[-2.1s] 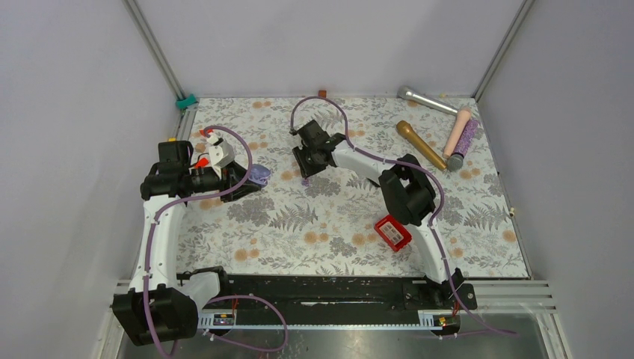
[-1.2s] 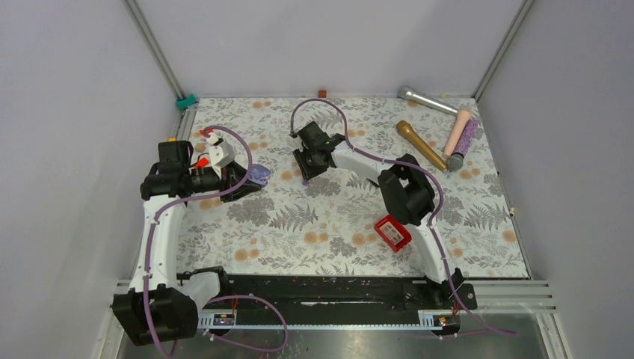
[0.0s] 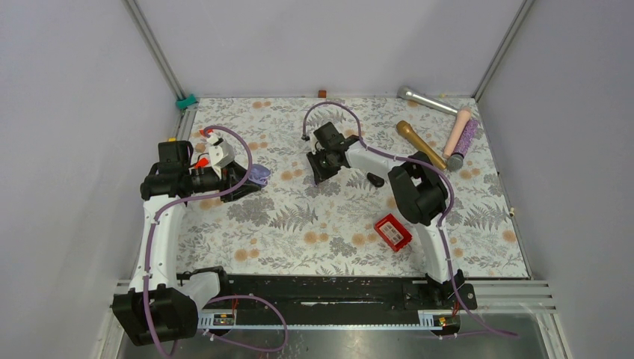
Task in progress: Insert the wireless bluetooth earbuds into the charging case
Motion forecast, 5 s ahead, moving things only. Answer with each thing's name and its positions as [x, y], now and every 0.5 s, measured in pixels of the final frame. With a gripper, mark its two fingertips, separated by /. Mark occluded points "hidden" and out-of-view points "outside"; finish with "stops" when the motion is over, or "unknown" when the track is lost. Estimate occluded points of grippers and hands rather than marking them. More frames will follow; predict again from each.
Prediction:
small purple earbud: [316, 184] [312, 191] [308, 196] [312, 197] stops
robot's right gripper: [317, 181]/[320, 179] [312, 182]/[314, 180] [312, 186]/[315, 180] [312, 175]/[317, 172] [320, 189]/[323, 187] [315, 193]/[318, 191] [314, 197]/[319, 193] [313, 199]/[317, 196] [314, 193]/[318, 191] stops

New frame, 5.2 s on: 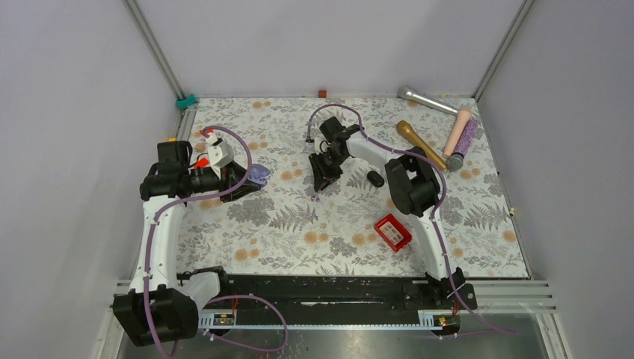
small purple earbud: [315, 198] [315, 198] [315, 198] [314, 200] [313, 202] [314, 208] [314, 208] [313, 209] [309, 213] hidden [310, 215]
robot's right gripper: [316, 190]/[321, 189] [317, 189]/[321, 188] [316, 190]/[320, 190] [315, 196]/[319, 195] [313, 199]/[317, 199] [315, 203]/[316, 203] [319, 189]/[321, 188] [318, 205]/[321, 204] [315, 216]/[317, 214] [310, 219]/[313, 218] [316, 208]/[319, 207]

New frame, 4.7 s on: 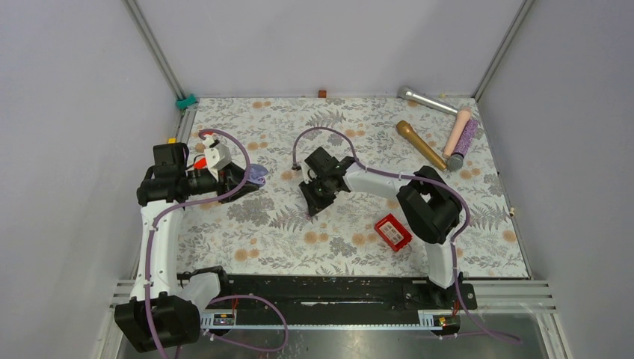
lavender charging case: [257, 175] [257, 175] [257, 175] [257, 175] [257, 175] [257, 174] [258, 173] [286, 162] [325, 156] [331, 159] [333, 160]
small purple earbud: [310, 215] [309, 214] [309, 214] [308, 215] [304, 219] [308, 199] [316, 172] [329, 152] [338, 141] [333, 146] [332, 152]
robot's left gripper: [256, 177]/[259, 185] [256, 178]/[259, 185] [257, 178]/[259, 186] [257, 178]/[259, 186] [257, 178]/[259, 186] [256, 178]/[259, 186] [259, 177]/[261, 184] [284, 162]/[286, 169] [326, 163]/[327, 168] [332, 165]/[333, 170] [334, 167]/[335, 172]
robot's right gripper: [311, 214]/[314, 212] [314, 210]/[319, 209] [311, 211]/[317, 209] [308, 212]/[313, 211] [304, 215]/[306, 214] [302, 211]/[303, 210] [319, 168]/[320, 168] [335, 137]/[336, 136] [343, 136]/[344, 135] [337, 141]/[338, 140] [332, 146]/[333, 145]

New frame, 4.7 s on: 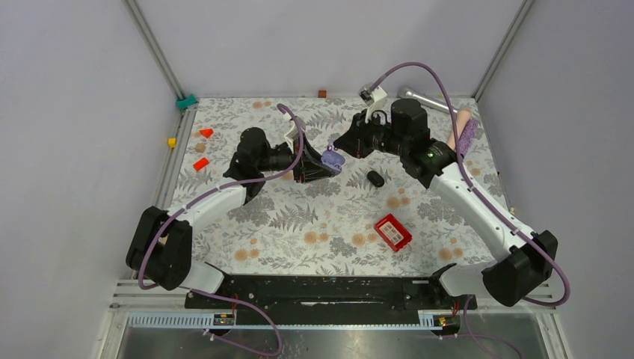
lavender charging case: [333, 160] [333, 161] [331, 161] [328, 161] [327, 164] [323, 165] [312, 170] [317, 187] [318, 194] [324, 202] [320, 204]
small purple earbud: [331, 148] [333, 154] [333, 152] [332, 151] [335, 161] [357, 224] [365, 225] stops
robot's left gripper: [334, 166]/[335, 172] [334, 167]/[335, 172] [332, 165]/[332, 170] [330, 166]/[330, 172] [330, 167]/[330, 172] [324, 164]/[325, 169] [313, 169]/[314, 176] [321, 189]/[320, 196] [322, 196]/[322, 203] [323, 206]/[321, 213] [318, 206]/[316, 213]
robot's right gripper: [334, 142]/[336, 142] [331, 146]/[333, 145] [330, 145]/[331, 145] [329, 145]/[330, 144] [327, 151]/[328, 150] [334, 154]/[336, 152] [343, 182]/[353, 163] [325, 196]/[333, 173] [324, 198]/[333, 176] [342, 178]/[358, 156] [363, 190]/[375, 162]

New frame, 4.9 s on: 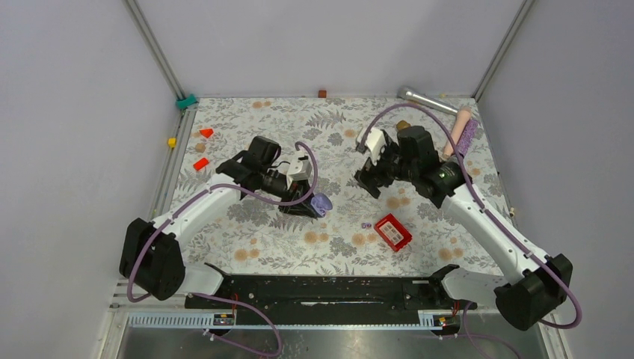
small purple earbud: [366, 225] [366, 225] [366, 225] [366, 225] [366, 225] [366, 225] hidden [365, 225] [365, 225] [363, 216] [362, 205]
robot's right gripper: [358, 182]/[373, 156] [370, 200]/[372, 174] [372, 214]/[368, 194] [372, 220]/[369, 206] [372, 227]/[367, 213] [371, 229]/[367, 217] [369, 229]/[366, 220] [368, 227]/[366, 221] [368, 225]/[368, 224] [371, 210]/[371, 210] [370, 208]/[370, 208]

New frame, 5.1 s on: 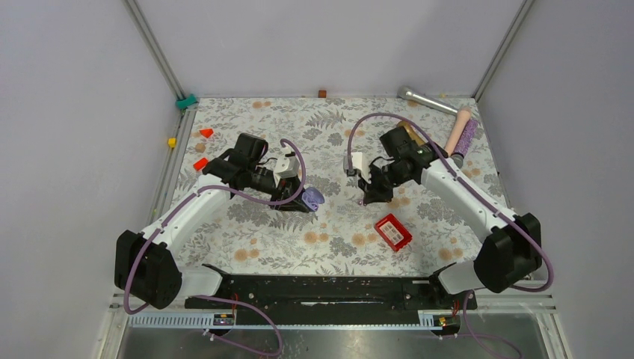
small purple earbud: [362, 202] [344, 179] [329, 179] [323, 187] [321, 192] [319, 194] stops
robot's right gripper: [364, 202]/[364, 201] [349, 174]/[349, 173] [332, 179]/[332, 179] [327, 185]/[327, 185] [325, 191]/[325, 190] [323, 193]/[323, 193] [321, 194]/[321, 194] [320, 196]/[320, 196] [318, 198]/[321, 194] [325, 186]/[330, 178] [334, 188]/[340, 179]

